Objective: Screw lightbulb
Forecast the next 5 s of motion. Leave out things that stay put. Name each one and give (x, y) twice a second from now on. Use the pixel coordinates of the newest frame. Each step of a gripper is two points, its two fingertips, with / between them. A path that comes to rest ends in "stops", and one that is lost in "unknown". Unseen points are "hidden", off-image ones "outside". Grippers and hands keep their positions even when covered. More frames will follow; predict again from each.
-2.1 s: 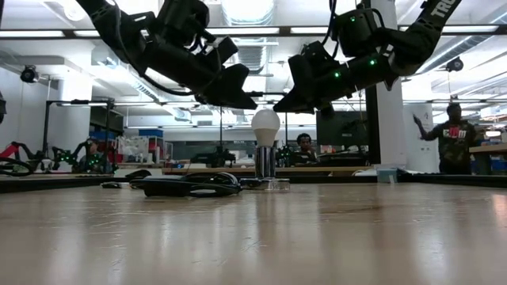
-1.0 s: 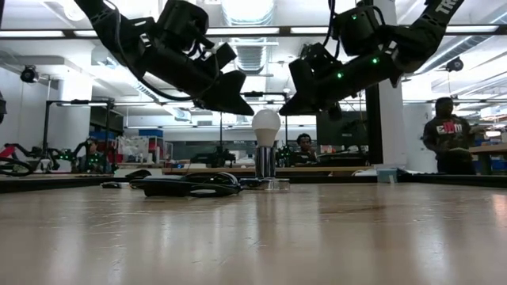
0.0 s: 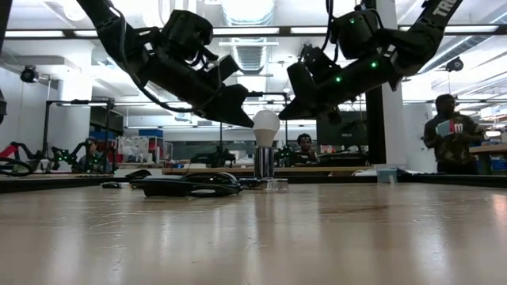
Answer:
robot's left gripper: (251, 124)/(253, 125) (245, 128)/(247, 129) (246, 121)/(248, 122) (247, 118)/(249, 118) (247, 118)/(249, 118) (247, 118)/(249, 118) (246, 115)/(248, 116) (249, 121)/(251, 122) (246, 122)/(247, 122) (251, 119)/(253, 119) (247, 123)/(249, 124)
robot's right gripper: (278, 118)/(278, 118) (277, 117)/(277, 117) (285, 117)/(285, 117) (283, 112)/(283, 112) (281, 117)/(281, 117) (275, 116)/(275, 116) (282, 121)/(282, 121) (279, 119)/(279, 119) (277, 119)/(277, 119) (282, 123)/(282, 123) (269, 125)/(269, 125)

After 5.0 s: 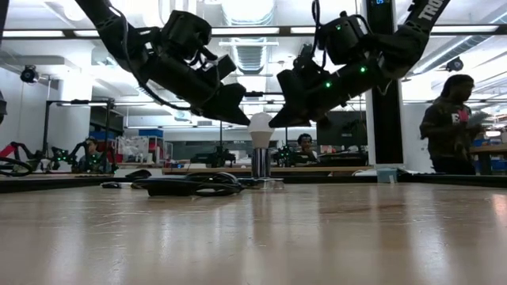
robot's right gripper: (269, 125)/(269, 125) (282, 127)/(282, 127) (275, 122)/(275, 122) (272, 121)/(272, 121) (270, 121)/(270, 121) (277, 124)/(277, 124) (278, 123)/(278, 123) (271, 126)/(271, 126) (266, 125)/(266, 125) (272, 125)/(272, 125) (265, 123)/(265, 123)

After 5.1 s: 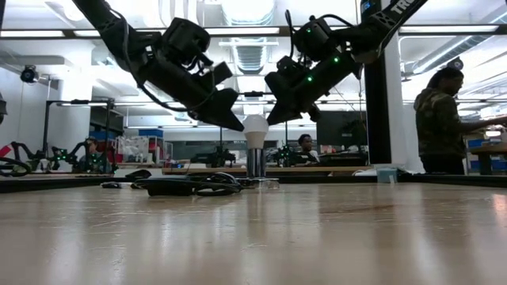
robot's left gripper: (240, 129)/(242, 130) (237, 131)/(239, 131) (233, 131)/(234, 131) (238, 128)/(239, 128) (236, 127)/(237, 128) (232, 131)/(234, 131) (234, 126)/(235, 126) (235, 124)/(236, 124) (228, 129)/(229, 130) (233, 123)/(234, 123) (230, 122)/(232, 122)
robot's right gripper: (264, 123)/(264, 123) (261, 124)/(261, 124) (269, 130)/(269, 130) (266, 126)/(266, 126) (261, 123)/(261, 123) (272, 132)/(272, 132) (273, 132)/(273, 132) (262, 122)/(262, 122) (267, 129)/(267, 129) (262, 122)/(262, 122) (260, 121)/(260, 121)

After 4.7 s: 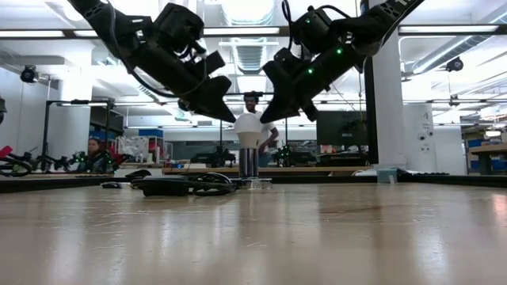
robot's left gripper: (232, 121)/(234, 121) (228, 122)/(229, 122) (233, 121)/(234, 121) (229, 124)/(231, 124) (234, 122)/(235, 122) (231, 122)/(232, 122) (233, 125)/(235, 125) (230, 129)/(232, 129) (232, 130)/(233, 130) (233, 127)/(235, 127) (224, 131)/(226, 131)
robot's right gripper: (261, 121)/(261, 121) (264, 124)/(264, 124) (259, 118)/(259, 118) (264, 124)/(264, 124) (263, 120)/(263, 120) (259, 117)/(259, 117) (259, 117)/(259, 117) (260, 120)/(260, 120) (270, 123)/(270, 123) (261, 125)/(261, 125) (264, 131)/(264, 131)

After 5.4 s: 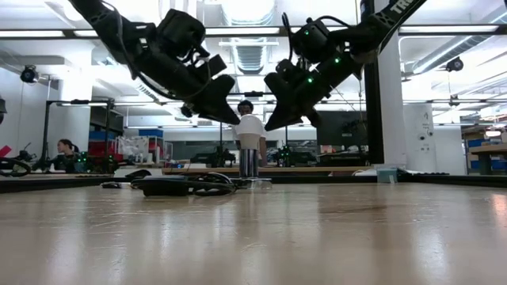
robot's left gripper: (237, 123)/(238, 123) (235, 128)/(237, 127) (230, 132)/(232, 132) (234, 132)/(236, 132) (230, 134)/(232, 135) (236, 126)/(238, 126) (235, 128)/(237, 128) (221, 148)/(222, 148) (234, 128)/(235, 128) (235, 131)/(237, 131) (233, 133)/(234, 133)
robot's right gripper: (265, 128)/(265, 128) (258, 123)/(258, 123) (267, 130)/(267, 130) (261, 126)/(261, 126) (264, 132)/(264, 132) (263, 129)/(263, 129) (259, 127)/(259, 127) (270, 137)/(270, 137) (268, 130)/(268, 130) (259, 123)/(259, 123) (275, 136)/(275, 136)

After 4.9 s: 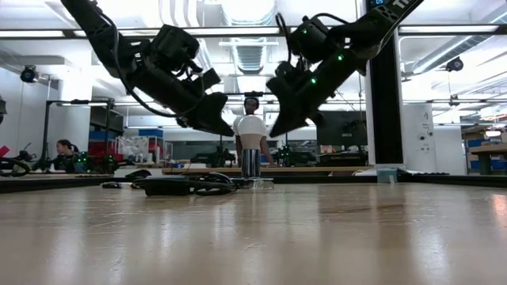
robot's left gripper: (231, 135)/(233, 135) (236, 128)/(237, 128) (230, 134)/(231, 134) (233, 128)/(235, 128) (233, 128)/(234, 128) (230, 131)/(232, 131) (237, 126)/(238, 125) (234, 128)/(235, 128) (229, 128)/(230, 128) stops
robot's right gripper: (272, 136)/(272, 136) (263, 124)/(263, 124) (262, 126)/(262, 126) (265, 126)/(265, 126) (260, 129)/(260, 129) (257, 128)/(257, 128) (266, 131)/(266, 131) (258, 126)/(258, 126) (266, 130)/(266, 130) (258, 124)/(258, 124) (263, 126)/(263, 126)

